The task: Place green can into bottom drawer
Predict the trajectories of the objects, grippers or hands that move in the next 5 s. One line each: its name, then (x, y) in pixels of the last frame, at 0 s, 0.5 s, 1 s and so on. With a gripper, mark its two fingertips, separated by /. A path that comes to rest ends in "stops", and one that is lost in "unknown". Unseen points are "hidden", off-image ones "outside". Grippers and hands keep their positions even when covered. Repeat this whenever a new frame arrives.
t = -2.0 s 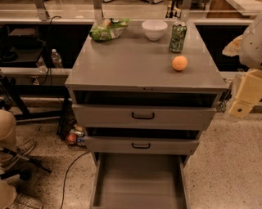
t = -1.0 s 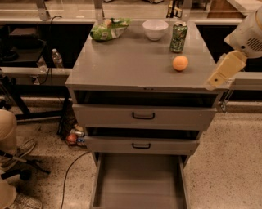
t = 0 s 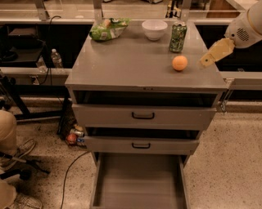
robot gripper: (199, 66)/(209, 50) (197, 64)/(208, 49) (194, 56)/(203, 46) (188, 44)/(193, 34) (179, 40)/(185, 29) (174, 37)/(180, 27) (169, 34)/(174, 24) (167, 34)/(173, 24) (163, 34)/(169, 24) (162, 34)/(168, 26) (167, 33)/(170, 28)

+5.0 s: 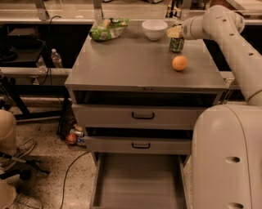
green soda can: (178, 37) (181, 35) (187, 30) (191, 28) (190, 28) (195, 35) (199, 44) (198, 59) (196, 70) (185, 91) (179, 113)
robot gripper: (167, 33)/(170, 28) (171, 31)/(175, 26) (176, 28)/(180, 22) (179, 26)/(183, 20) (179, 28)/(183, 21) (183, 36)/(187, 27) (187, 46)/(191, 36) (185, 62)/(188, 50) (182, 73)/(185, 60) (173, 94)/(175, 81) (168, 117)/(169, 104)

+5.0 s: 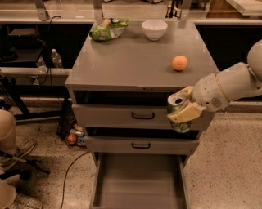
green soda can: (179, 113) (178, 123) (175, 133) (172, 144) (171, 155) (170, 159) (168, 163) (163, 169) (159, 174) (155, 178) (154, 183)
robot gripper: (168, 117)/(169, 104) (166, 128)/(167, 114) (164, 138)/(165, 125) (162, 149)/(163, 136) (160, 160)/(161, 149) (159, 164)/(160, 153) (158, 168)/(158, 157) (153, 173)/(154, 164) (149, 177)/(150, 168) (145, 181)/(146, 172) (144, 186)/(145, 177)

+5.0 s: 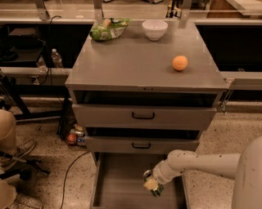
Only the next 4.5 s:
green soda can: (154, 183) (149, 188) (144, 192) (139, 193) (135, 194) (133, 195) (133, 196) (130, 195) stops
robot gripper: (144, 186)/(145, 177) (139, 190)/(141, 182) (135, 194)/(136, 187) (130, 196)/(132, 188) (125, 197)/(127, 189) (122, 198)/(124, 190) (122, 198)/(124, 191) (120, 201)/(123, 187) (123, 198)/(126, 183) (129, 194)/(132, 178)

